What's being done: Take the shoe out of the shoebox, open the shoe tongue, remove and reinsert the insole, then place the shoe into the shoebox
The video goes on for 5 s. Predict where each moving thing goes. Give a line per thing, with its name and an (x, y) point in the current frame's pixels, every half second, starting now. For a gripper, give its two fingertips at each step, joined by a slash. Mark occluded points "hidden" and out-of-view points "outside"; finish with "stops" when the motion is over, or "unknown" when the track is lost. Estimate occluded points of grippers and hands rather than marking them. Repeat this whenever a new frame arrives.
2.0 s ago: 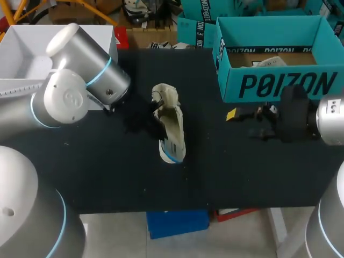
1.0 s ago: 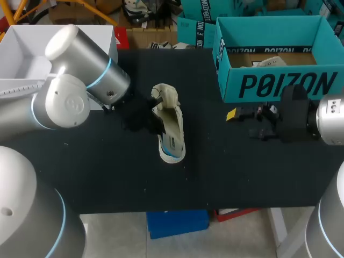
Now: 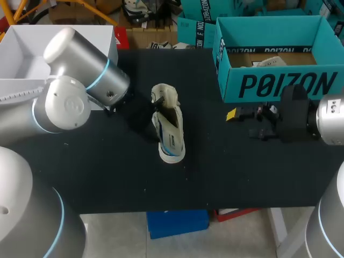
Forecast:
robot's left gripper: (178, 124)/(164, 136) (177, 130)/(167, 139) (172, 135)/(171, 136) (170, 130)/(169, 131) (170, 126)/(169, 127) (177, 125)/(168, 131) (175, 123)/(168, 128) (168, 132)/(168, 132) (170, 136)/(170, 136) (173, 140)/(173, 140) (175, 143)/(175, 143)

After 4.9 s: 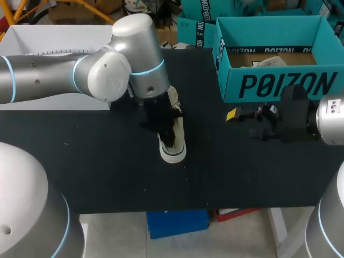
robot's left gripper: (174, 143)/(174, 143) (176, 138)/(176, 138) (171, 122)/(171, 122) (154, 114)/(154, 114) (140, 111)/(134, 116) (135, 101)/(117, 122) (133, 95)/(124, 113) (135, 92)/(135, 92) (145, 85)/(145, 85) (161, 84)/(161, 84) (161, 87)/(161, 87)

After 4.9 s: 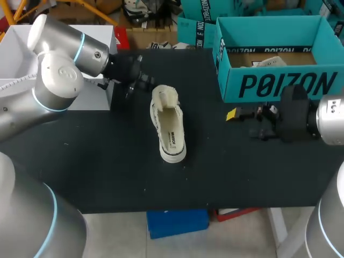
robot's left gripper: (162, 86)/(162, 86) (164, 91)/(164, 91) (163, 88)/(163, 88) (174, 84)/(174, 84) (173, 89)/(173, 89) (171, 99)/(171, 99) (173, 105)/(173, 105) (175, 111)/(175, 111) (182, 107)/(179, 110) (169, 95)/(169, 95) (159, 95)/(159, 95)

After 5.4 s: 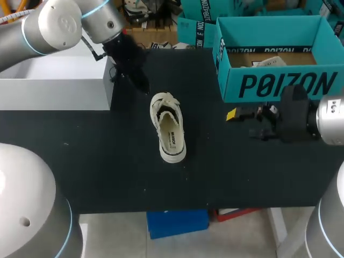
robot's left gripper: (150, 90)/(150, 90) (136, 82)/(123, 97) (118, 78)/(107, 102) (113, 77)/(105, 103) stops
robot's right gripper: (229, 117)/(247, 132) (229, 117)/(247, 132) (229, 117)/(247, 132) (229, 117)/(247, 132) (223, 107)/(244, 117) (206, 92)/(231, 94) (192, 83)/(218, 75) (188, 81)/(214, 69) (178, 85)/(204, 75) (177, 96)/(204, 87) (176, 104)/(201, 95)

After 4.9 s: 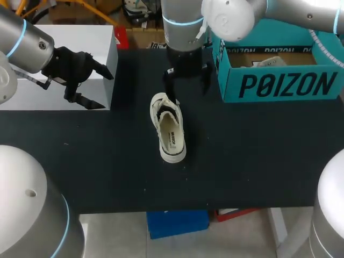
black and cream canvas shoe: (169, 127) (169, 127) (169, 127) (169, 127) (170, 127) (172, 127) (172, 127) (172, 127) (172, 127) (172, 127) (172, 121)
cream insole with blue underside: (169, 128) (169, 128) (169, 128) (170, 128) (171, 128) (173, 129) (173, 129) (173, 129) (173, 129) (173, 129) (174, 122)
robot's right gripper: (176, 102)/(201, 93) (174, 112)/(199, 104) (177, 119)/(201, 112) (178, 123)/(202, 117) (180, 127)/(194, 122) (186, 125)/(186, 125) (186, 125)/(186, 125) (186, 125)/(186, 125) (186, 125)/(186, 125) (186, 125)/(186, 125) (185, 118)/(185, 117)

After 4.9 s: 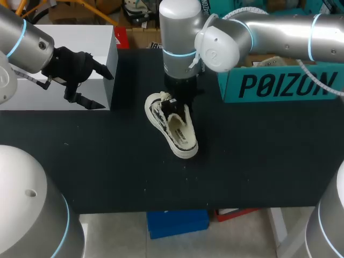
black and cream canvas shoe: (172, 124) (174, 106) (174, 87) (178, 78) (184, 68) (188, 63) (189, 61) (197, 53) (215, 38) (225, 23) (222, 22)
cream insole with blue underside: (174, 126) (176, 108) (176, 89) (181, 81) (188, 71) (191, 66) (192, 64) (200, 56) (218, 40) (228, 25) (225, 25)
robot's right gripper: (185, 121)/(185, 121) (187, 103)/(188, 102) (187, 83)/(187, 82) (189, 68)/(189, 67) (188, 59)/(189, 59) (193, 53)/(193, 52) (192, 53)/(192, 52) (200, 41)/(200, 41) (216, 27)/(216, 26) (226, 13)/(226, 12) (224, 12)/(224, 12)

